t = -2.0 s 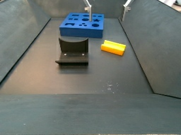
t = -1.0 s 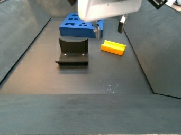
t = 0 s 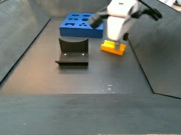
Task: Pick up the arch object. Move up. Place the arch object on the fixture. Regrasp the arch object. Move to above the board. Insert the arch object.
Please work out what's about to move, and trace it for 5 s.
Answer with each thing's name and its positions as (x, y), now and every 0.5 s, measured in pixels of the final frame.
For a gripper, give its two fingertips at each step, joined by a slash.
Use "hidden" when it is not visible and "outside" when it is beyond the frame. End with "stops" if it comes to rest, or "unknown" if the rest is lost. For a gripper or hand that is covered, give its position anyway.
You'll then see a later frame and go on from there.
yellow arch block: (113, 48) (113, 47) (113, 46) (113, 46) (113, 46) (113, 43) (115, 35) (115, 28) (116, 20) (117, 11) (115, 10)
gripper: (116, 49)/(124, 40) (118, 53)/(124, 45) (120, 53)/(122, 49) (119, 53)/(122, 49) (119, 53)/(122, 49) (120, 50)/(123, 46) (122, 42)/(124, 39) (123, 35)/(126, 32) (125, 25)/(128, 22) (128, 15)/(131, 12) (120, 18)/(126, 16)

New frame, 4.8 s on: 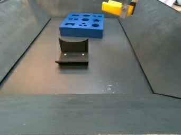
yellow arch block: (117, 8) (112, 13) (108, 14) (103, 12) (99, 10) (95, 8) (92, 6) (89, 6) (86, 6) (83, 18) (80, 30)
gripper: (124, 16)/(129, 14) (114, 20)/(122, 19) (104, 22)/(114, 22) (97, 20)/(108, 21) (95, 18)/(106, 18) (91, 17)/(103, 17) (86, 17)/(97, 17) (83, 17)/(94, 17) (80, 17)/(92, 17) (80, 25)/(91, 25) (80, 38)/(90, 38)

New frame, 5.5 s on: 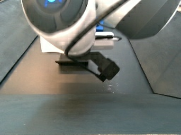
yellow arch block: (77, 43) (77, 47) stops
gripper: (78, 49)/(87, 49) (70, 49)/(90, 49) (68, 39)/(90, 39) (63, 26)/(86, 25) (58, 5)/(82, 3) (59, 6)/(83, 3) (59, 6)/(83, 4) (59, 5)/(84, 3) (59, 4)/(84, 3) (60, 7)/(85, 5) (63, 24)/(86, 21)

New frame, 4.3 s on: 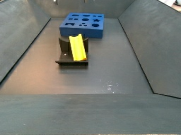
yellow arch block: (78, 47) (78, 47) (78, 47) (78, 47) (77, 47) (74, 42) (75, 28) (76, 14) (77, 3) hidden hidden
gripper: (59, 4)/(84, 2) (62, 18)/(86, 15) (64, 32)/(86, 29) (64, 41)/(85, 39) (64, 46)/(85, 44) (70, 40)/(79, 39) (70, 25)/(81, 25) (70, 9)/(82, 9) outside outside outside

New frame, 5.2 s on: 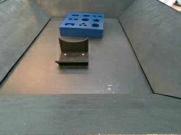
yellow arch block: hidden hidden hidden hidden hidden hidden hidden hidden (75, 0) (73, 1) (70, 3)
gripper: outside outside outside outside outside outside outside outside outside outside outside/(73, 0)

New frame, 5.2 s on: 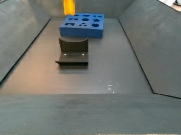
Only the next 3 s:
yellow arch block: (69, 4) (68, 8) (69, 12) (68, 13) (69, 15) (70, 18) (71, 23)
gripper: outside/(72, 1) (64, 4)/(71, 5) (65, 9)/(72, 9) (64, 10)/(71, 11) (64, 11)/(72, 12) (65, 14)/(72, 15) (67, 21)/(74, 21)

